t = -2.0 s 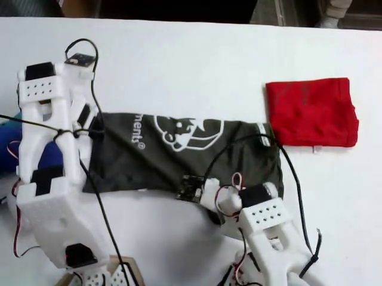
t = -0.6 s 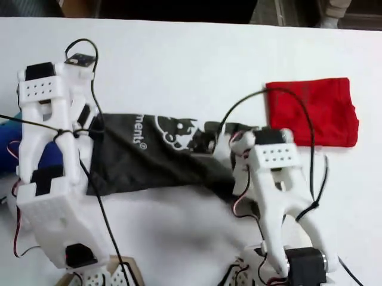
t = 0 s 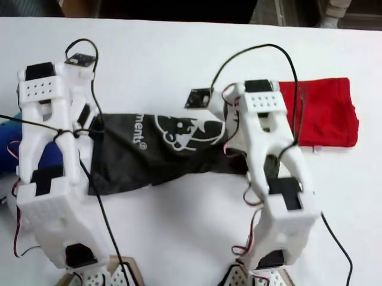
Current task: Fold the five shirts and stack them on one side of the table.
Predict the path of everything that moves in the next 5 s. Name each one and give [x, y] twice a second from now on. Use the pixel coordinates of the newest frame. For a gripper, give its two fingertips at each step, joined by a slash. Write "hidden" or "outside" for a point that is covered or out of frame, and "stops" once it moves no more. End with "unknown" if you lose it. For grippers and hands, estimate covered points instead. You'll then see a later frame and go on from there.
royal blue shirt: [25, 148] [29, 148] [34, 149] [35, 150] [33, 150] [33, 150] [33, 150] [32, 149] [28, 148] stops
left gripper: [95, 137]/[91, 138] [104, 135]/[98, 136] [117, 134]/[111, 135] [124, 136]/[118, 136] [112, 137]/[106, 138] [112, 137]/[106, 138] [112, 138]/[106, 138] [108, 142]/[102, 143] [100, 152]/[94, 154] [91, 158]/[86, 160] [82, 157]/[77, 160]
right gripper: [240, 137]/[242, 132] [259, 128]/[262, 124] [263, 143]/[267, 139] [245, 150]/[252, 143] [239, 127]/[248, 122] [247, 151]/[255, 144] [247, 161]/[255, 155] [231, 155]/[238, 148] [206, 149]/[213, 143] [193, 142]/[200, 136] [198, 131]/[205, 126]

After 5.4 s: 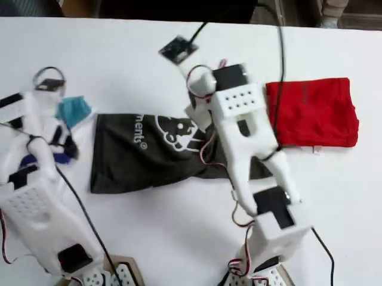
dark green printed shirt: [183, 150] [183, 150] [183, 150] [181, 150] [180, 150] [174, 149] [173, 149] [202, 149] [213, 149] stops
left gripper: [75, 156]/[70, 159] [49, 143]/[43, 147] [93, 153]/[78, 159] [96, 156]/[85, 160] [99, 159]/[92, 161] [99, 152]/[93, 153] [115, 138]/[110, 138] [204, 137]/[200, 133] [255, 146]/[249, 140] [228, 153]/[220, 145] [165, 162]/[158, 157]
right gripper: [202, 122]/[209, 117] [263, 125]/[270, 120] [297, 163]/[304, 160] [295, 169]/[303, 166] [294, 176]/[301, 173] [296, 199]/[303, 196] [301, 228]/[308, 227] [305, 234]/[311, 234] [304, 236]/[310, 236] [294, 225]/[301, 225] [271, 197]/[278, 195]

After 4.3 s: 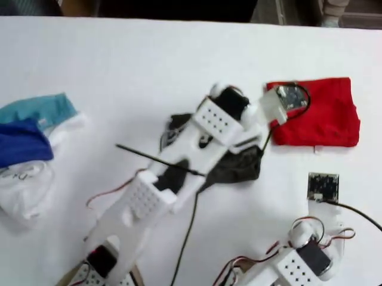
left gripper: [254, 150]/[245, 141] [191, 158]/[183, 152] [128, 167]/[121, 164] [64, 175]/[58, 175] [67, 176]/[61, 176] [70, 177]/[64, 177] stops
right gripper: [303, 237]/[310, 237] [281, 208]/[287, 207] [258, 180]/[265, 177] [235, 152]/[242, 147] [217, 159]/[224, 155] [212, 165]/[218, 162] [222, 153]/[228, 150] [201, 140]/[207, 136] [219, 149]/[225, 146] [246, 154]/[252, 151] [249, 160]/[255, 156]

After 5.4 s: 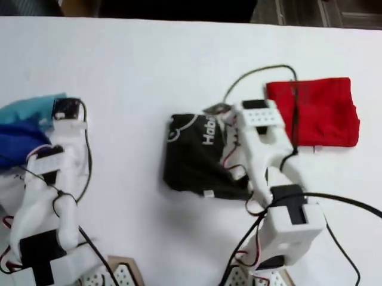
right gripper: [241, 173]/[247, 170] [245, 145]/[251, 142] [249, 117]/[256, 114] [249, 102]/[256, 99] [254, 127]/[261, 124] [253, 144]/[261, 141] [250, 144]/[262, 140] [244, 143]/[264, 136] [240, 147]/[265, 139] [243, 149]/[266, 141] [247, 152]/[264, 146]

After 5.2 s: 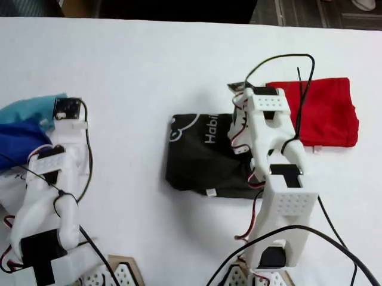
dark green printed shirt: [217, 155] [217, 155] [215, 151] [251, 128] [294, 111] [320, 104] [322, 108] [324, 112] stops
right gripper: [248, 154]/[263, 148] [252, 155]/[258, 153] [250, 147]/[255, 144] [278, 118]/[282, 115] [319, 107]/[324, 104] [336, 105]/[341, 103] [316, 110]/[322, 107] [296, 114]/[302, 111] [295, 118]/[301, 115] [292, 112]/[298, 110] [279, 133]/[286, 130]

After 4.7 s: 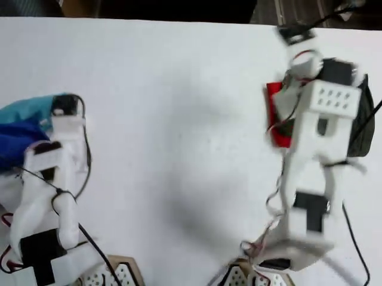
royal blue shirt: [21, 144] [21, 144] [25, 132] [42, 118] [107, 128] [148, 142] [149, 150] stops
left gripper: [70, 175]/[64, 175] outside outside [25, 105]/[19, 107] [106, 119]/[100, 117] [132, 121]/[117, 122] outside outside outside [145, 160]/[131, 152] [158, 182]/[144, 171]
right gripper: [286, 108]/[293, 105] [275, 150]/[281, 147] [269, 170]/[274, 166] [269, 174]/[275, 170] [277, 177]/[284, 174] [282, 180]/[289, 177] [281, 180]/[288, 177] [265, 179]/[272, 176] [246, 179]/[252, 175] [254, 181]/[260, 177] [262, 182]/[268, 178]

